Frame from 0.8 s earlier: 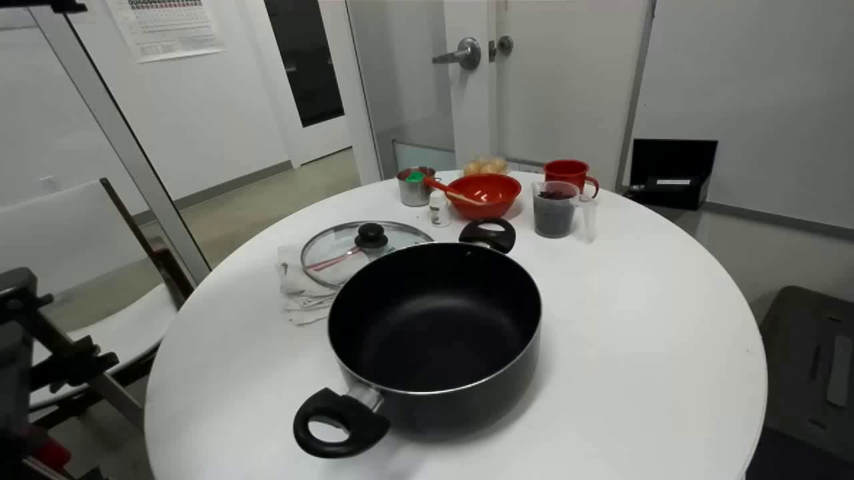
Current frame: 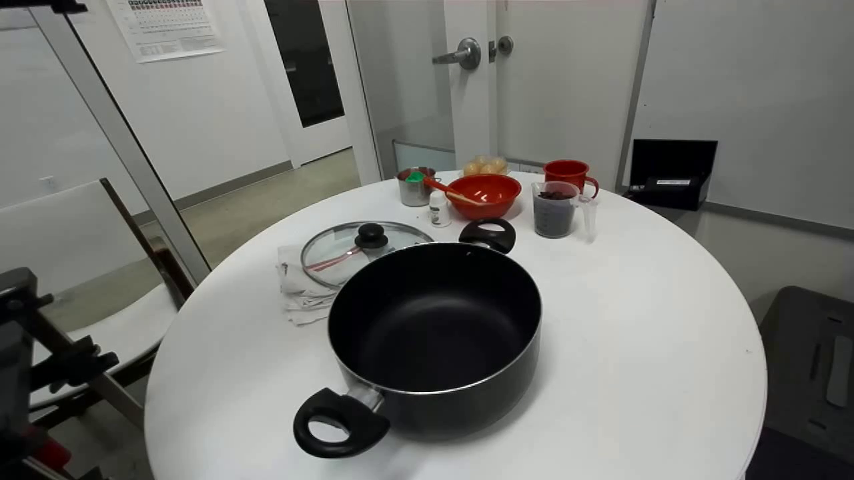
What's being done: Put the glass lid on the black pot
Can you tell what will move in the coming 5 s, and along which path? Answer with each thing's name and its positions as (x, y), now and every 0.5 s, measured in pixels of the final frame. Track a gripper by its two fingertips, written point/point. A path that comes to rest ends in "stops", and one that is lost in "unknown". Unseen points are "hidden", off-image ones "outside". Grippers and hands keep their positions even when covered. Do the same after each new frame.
glass lid with black knob: (368, 255) (368, 255) (368, 255) (368, 255) (368, 255) (368, 255) (368, 255) (369, 254) (372, 239) (375, 216) (387, 200)
gripper: outside (259, 62)/(236, 48) (333, 128)/(309, 118) (359, 177)/(338, 167) (380, 215)/(358, 202) (382, 234)/(362, 220) (380, 237)/(363, 223) (378, 239)/(368, 230) (381, 228)/(371, 220) (379, 196)/(368, 189) (390, 179)/(380, 171)

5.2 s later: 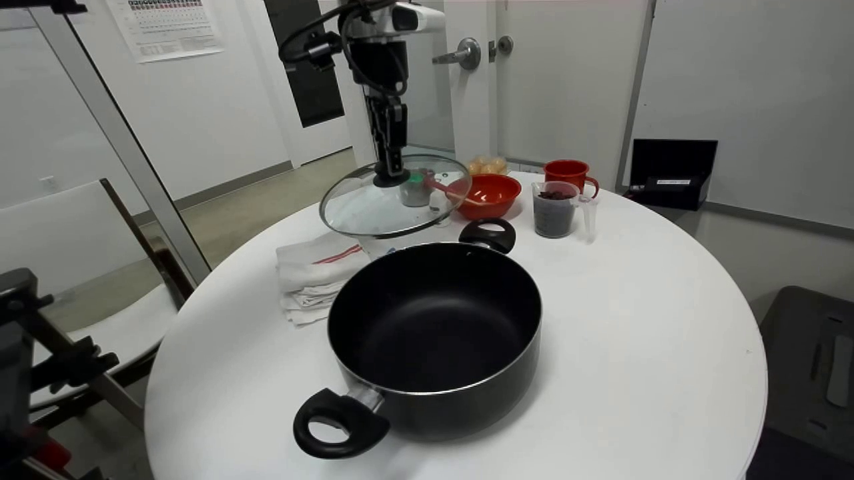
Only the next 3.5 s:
glass lid with black knob: (395, 196) (413, 225) (430, 253) (444, 279) (444, 295) (440, 305) (432, 312) (425, 318)
gripper: (396, 175)/(388, 167) (405, 191)/(402, 181) (418, 229)/(423, 213) (436, 256)/(447, 236) (432, 273)/(447, 253) (431, 277)/(448, 257) (423, 282)/(443, 261) (408, 291)/(430, 269)

